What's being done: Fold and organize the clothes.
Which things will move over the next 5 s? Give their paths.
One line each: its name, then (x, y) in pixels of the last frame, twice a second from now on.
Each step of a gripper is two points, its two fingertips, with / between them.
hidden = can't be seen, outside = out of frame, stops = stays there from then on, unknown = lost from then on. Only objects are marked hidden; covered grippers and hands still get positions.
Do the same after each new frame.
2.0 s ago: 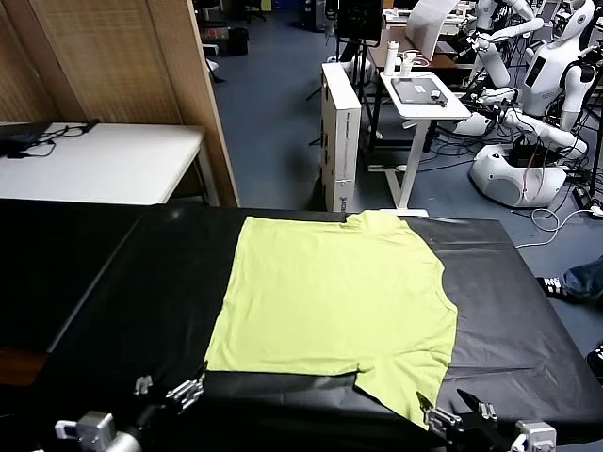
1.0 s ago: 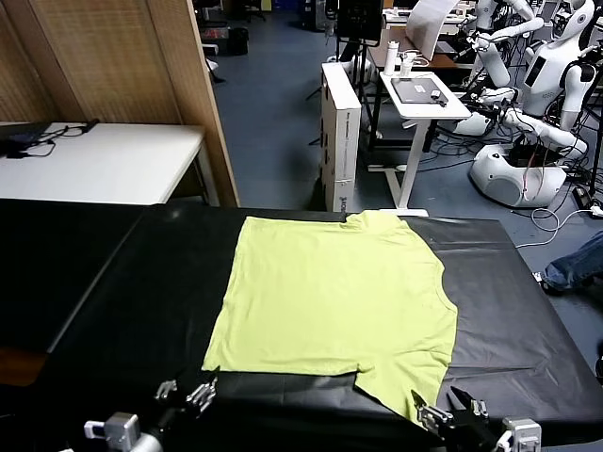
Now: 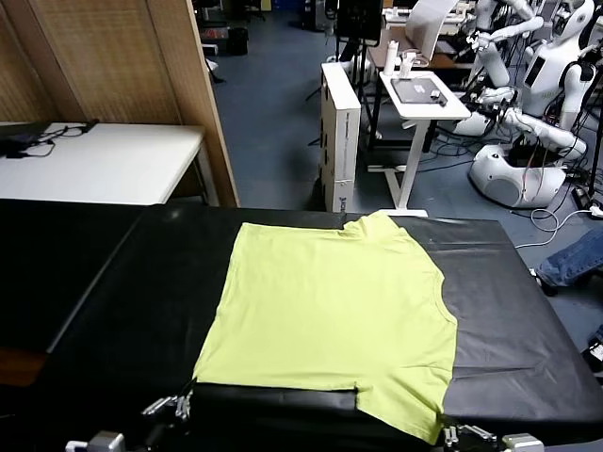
lime green T-shirt: (336, 315) (334, 317) (333, 304) (331, 290) (330, 283) (330, 282) (330, 282) (330, 282) (329, 282) (323, 287) (308, 299)
robot's left gripper: (193, 379)/(197, 379) (193, 364)/(196, 364) (198, 317)/(201, 317) (205, 302)/(209, 302) (215, 297)/(218, 298) (213, 298)/(218, 298) (194, 313)/(229, 316) (199, 325)/(234, 328) (206, 328)/(228, 329) (204, 330)/(208, 331) (176, 346)/(180, 347)
robot's right gripper: (440, 408)/(436, 408) (430, 340)/(427, 340) (433, 303)/(429, 303) (418, 282)/(415, 283) (420, 279)/(417, 279) (428, 285)/(408, 289) (454, 306)/(419, 315) (463, 325)/(431, 333) (448, 329)/(444, 330) (439, 341)/(436, 342) (423, 354)/(419, 355)

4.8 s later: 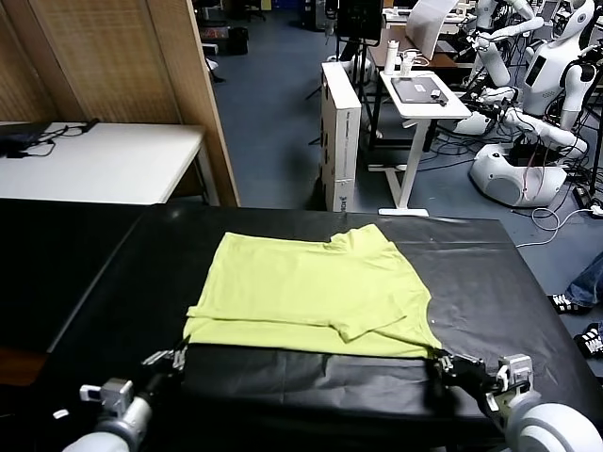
lime green T-shirt: (314, 295) (300, 304) (297, 306) (297, 306) (297, 306) (297, 306) (297, 306) (297, 306) (297, 306) (297, 305) (297, 312)
robot's left gripper: (187, 337)/(190, 337) (168, 353)/(172, 354) (147, 342)/(186, 344) (171, 284)/(205, 284) (185, 250)/(216, 251) (192, 241)/(221, 242) (195, 242)/(223, 242) (204, 244)/(219, 244) (211, 246)/(214, 246) (203, 239)/(205, 239) (186, 253)/(189, 253)
robot's right gripper: (427, 350)/(423, 350) (423, 356)/(413, 358) (437, 314)/(401, 325) (436, 251)/(404, 257) (408, 239)/(379, 243) (400, 242)/(371, 246) (392, 243)/(364, 247) (380, 247)/(372, 248) (376, 242)/(373, 242) (379, 231)/(376, 232) (392, 255)/(389, 255)

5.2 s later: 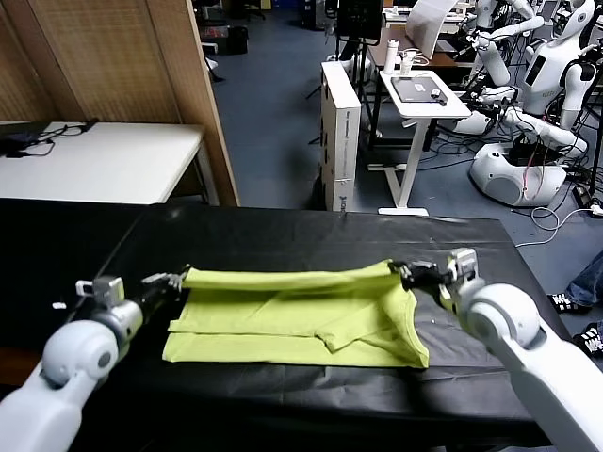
lime green T-shirt: (297, 316) (298, 327) stops
robot's left gripper: (189, 269)/(192, 269) (186, 308)/(189, 308) (179, 321)/(182, 321) (154, 317)/(189, 319) (167, 290)/(201, 291) (179, 287)/(211, 287) (179, 288)/(211, 288) (193, 289)/(197, 289) (187, 283)/(191, 283) (162, 298)/(193, 295) (164, 319)/(193, 315)
robot's right gripper: (395, 277)/(392, 278) (393, 319)/(391, 320) (392, 325)/(387, 327) (411, 306)/(379, 320) (423, 283)/(390, 287) (422, 290)/(391, 292) (422, 294)/(393, 295) (408, 293)/(405, 293) (406, 284)/(394, 285) (425, 265)/(393, 271) (438, 272)/(405, 279)

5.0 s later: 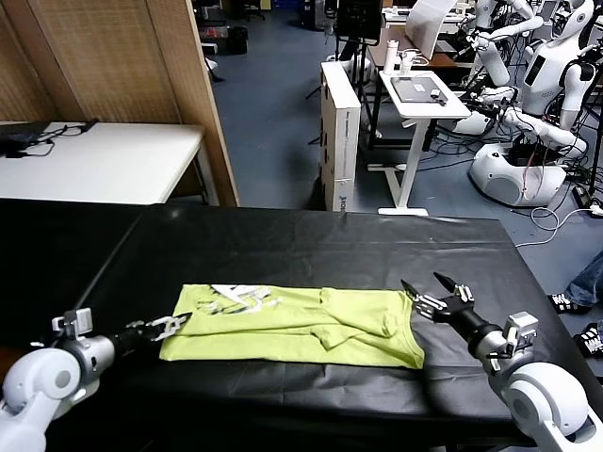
lime green T-shirt: (294, 325) (295, 325) (295, 325) (288, 325) (243, 325) (263, 325) (285, 325) (293, 325) stops
robot's left gripper: (164, 319)/(193, 315) (171, 323)/(198, 318) (183, 326)/(203, 322) (183, 321)/(188, 321) (129, 311)/(134, 311) (205, 305)/(210, 305) (282, 302)/(286, 302) (313, 315)/(318, 316) (326, 316)/(330, 317) (323, 316)/(331, 317) (301, 306)/(331, 307)
robot's right gripper: (438, 272)/(405, 279) (436, 271)/(403, 278) (434, 273)/(400, 280) (432, 272)/(398, 279) (427, 274)/(394, 281) (445, 285)/(410, 293) (461, 301)/(424, 309) (456, 305)/(419, 313) (452, 307)/(416, 315) (443, 310)/(408, 320) (408, 318)/(375, 336)

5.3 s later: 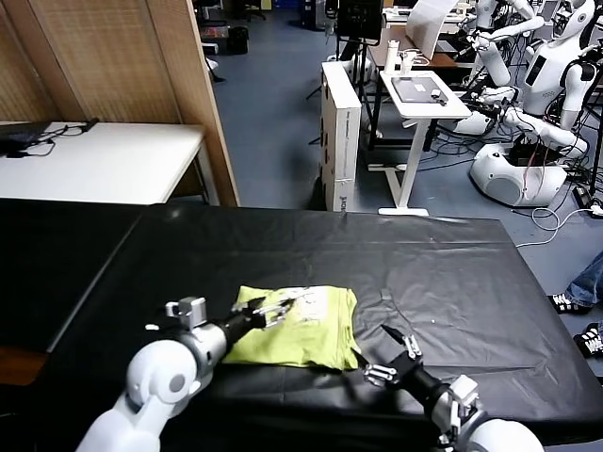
lime green T-shirt: (295, 327) (295, 327) (295, 327) (295, 327) (294, 327) (279, 326) (261, 322) (244, 318) (235, 316) (246, 320) (246, 320)
robot's left gripper: (267, 299)/(298, 301) (218, 285)/(249, 285) (218, 307)/(249, 302) (224, 314)/(254, 307) (234, 315)/(254, 310) (236, 310)/(239, 309) (159, 282)/(163, 281) (166, 270)/(170, 270) (278, 301)/(282, 301) (247, 290)/(280, 289) (221, 291)/(255, 290)
robot's right gripper: (383, 323)/(352, 345) (384, 313)/(352, 334) (389, 306)/(357, 326) (389, 307)/(357, 326) (389, 307)/(356, 327) (390, 307)/(357, 326) (390, 307)/(358, 324) (391, 313)/(358, 330) (386, 319)/(353, 335) (360, 321)/(327, 329) (316, 323)/(284, 331)

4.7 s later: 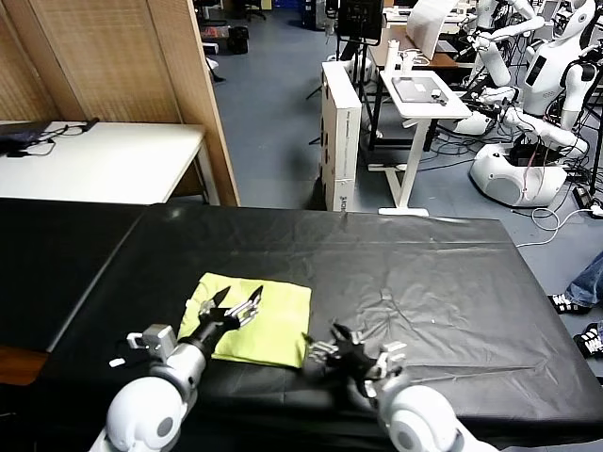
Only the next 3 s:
lime green T-shirt: (246, 320) (246, 320) (265, 319) (284, 318) stops
robot's left gripper: (232, 289)/(265, 289) (214, 290)/(248, 289) (204, 287)/(239, 284) (200, 282)/(234, 279) (182, 288)/(218, 285) (154, 311)/(195, 311) (138, 354)/(183, 355)
robot's right gripper: (340, 323)/(307, 330) (309, 324)/(287, 330) (336, 315)/(332, 316) (364, 308)/(340, 315) (394, 283)/(358, 297) (447, 289)/(403, 301) (469, 341)/(421, 350)

